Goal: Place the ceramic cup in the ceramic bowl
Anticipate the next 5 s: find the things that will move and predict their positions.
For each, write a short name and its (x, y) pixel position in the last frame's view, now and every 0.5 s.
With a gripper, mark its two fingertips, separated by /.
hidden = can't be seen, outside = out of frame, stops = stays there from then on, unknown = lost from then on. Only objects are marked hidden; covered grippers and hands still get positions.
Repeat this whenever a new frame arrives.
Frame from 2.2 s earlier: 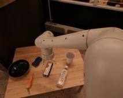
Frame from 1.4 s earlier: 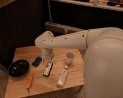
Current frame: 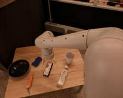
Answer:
robot's right gripper: (44, 63)/(56, 62) (44, 63)/(56, 62) (44, 63)/(56, 62) (44, 63)/(56, 62) (44, 63)/(56, 62) (44, 63)/(56, 62) (44, 63)/(56, 62) (44, 63)/(56, 62) (44, 63)/(56, 62) (45, 63)/(57, 62) (52, 57)/(63, 58)

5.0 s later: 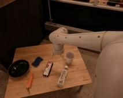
white cup: (70, 58) (70, 58) (70, 58) (70, 58) (68, 58) (60, 55) (48, 51) (34, 50) (25, 51) (25, 51) (19, 55)
robot's right gripper: (52, 57)/(63, 58) (64, 51)/(75, 53) (70, 54)/(80, 57) (70, 57)/(78, 60) (72, 59)/(73, 60) (65, 54)/(66, 54) (51, 50)/(52, 50) (37, 49)/(38, 49) (31, 49)/(32, 49) (31, 49)/(32, 49) (25, 53)/(26, 52)

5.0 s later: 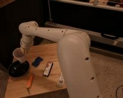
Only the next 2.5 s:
white cup: (19, 55) (18, 59) (16, 64) (14, 68) (16, 67) (18, 66)
robot's right gripper: (25, 53)/(26, 52) (22, 56)/(23, 56) (16, 62)/(17, 62) (15, 66)/(22, 63) (13, 64)/(25, 59) (12, 65)/(25, 59)

